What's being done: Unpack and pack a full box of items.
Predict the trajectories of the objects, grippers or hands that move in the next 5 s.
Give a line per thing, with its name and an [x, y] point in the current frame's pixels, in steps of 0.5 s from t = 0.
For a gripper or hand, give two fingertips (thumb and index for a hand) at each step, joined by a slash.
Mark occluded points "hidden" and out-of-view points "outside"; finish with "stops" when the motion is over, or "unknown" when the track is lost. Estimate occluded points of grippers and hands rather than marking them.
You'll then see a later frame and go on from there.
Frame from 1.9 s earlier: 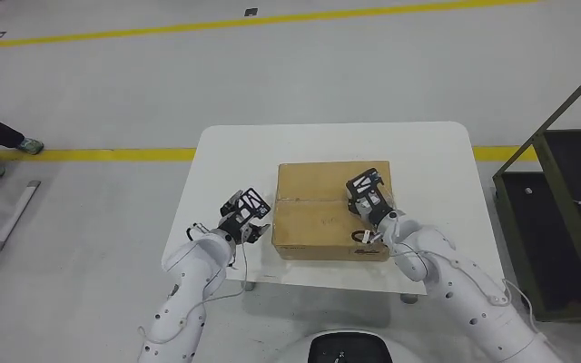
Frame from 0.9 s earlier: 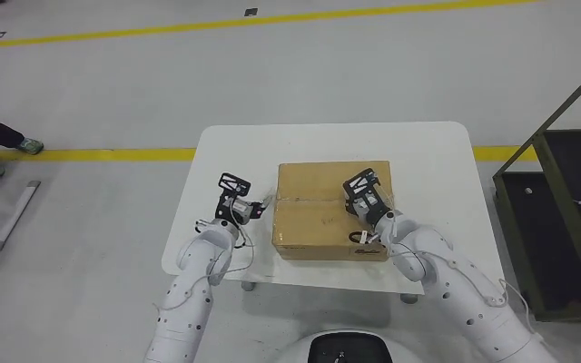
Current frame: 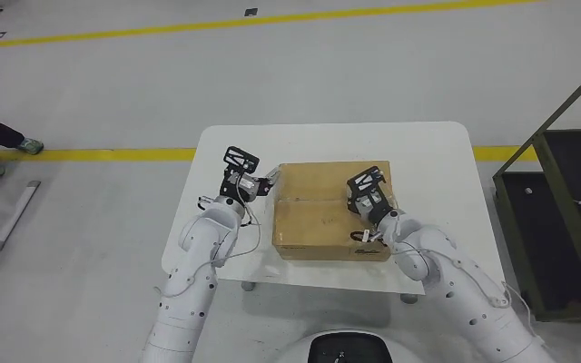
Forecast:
clear tape strip: [333, 196] [334, 197] [336, 199] [336, 202] [335, 204] [334, 205] [333, 205] [331, 205] [329, 206] [324, 208] [315, 211]
robot's left gripper: [235, 152]/[283, 176] [258, 133]/[305, 165] [300, 136]/[341, 178] [351, 131]/[385, 184] [302, 122]/[343, 170] [235, 155]/[283, 191] [227, 156]/[276, 191] stops
robot's right gripper: [345, 185]/[345, 185] [381, 164]/[381, 164] [423, 155]/[424, 155] [439, 159]/[443, 158] [409, 169]/[425, 170] [397, 183]/[420, 180] [396, 187]/[402, 195] [373, 206]/[389, 210] [363, 206]/[385, 204] [349, 218]/[371, 214] [341, 222]/[341, 222]

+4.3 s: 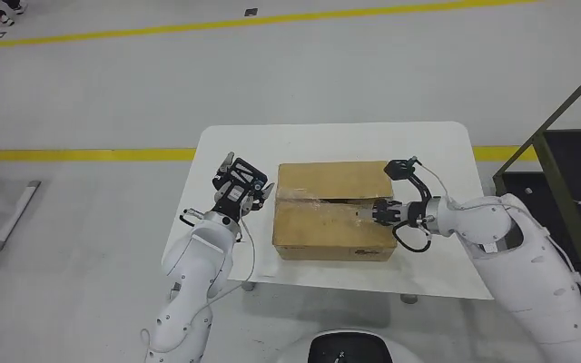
robot's left gripper: [225, 154]/[275, 188] [225, 154]/[275, 188] [225, 154]/[275, 188] [229, 158]/[278, 192] [238, 158]/[283, 192] [270, 171]/[271, 172] [292, 172]/[293, 173] [302, 184]/[302, 184] [302, 188]/[302, 189] [304, 194]/[304, 194] [312, 194]/[312, 194]
robot's right gripper: [355, 215]/[378, 210] [343, 222]/[350, 220] [343, 208]/[343, 208] [367, 195]/[367, 195] [374, 192]/[374, 192] [374, 192]/[374, 192] [378, 186]/[378, 187] [379, 190]/[379, 190] [378, 193]/[378, 194] [380, 190]/[380, 190] [391, 174]/[394, 177]

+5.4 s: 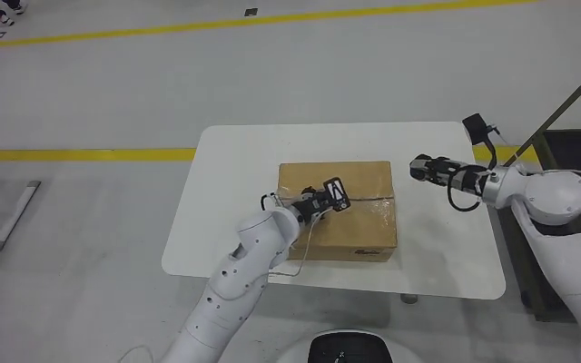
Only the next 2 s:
robot's left gripper: [328, 195]/[328, 195] [358, 197]/[358, 198] [287, 154]/[318, 194] [220, 173]/[269, 206] [241, 175]/[278, 204]
robot's right gripper: [408, 163]/[408, 164] [432, 155]/[432, 155] [409, 165]/[410, 165] [340, 204]/[340, 203] [365, 194]/[366, 194]

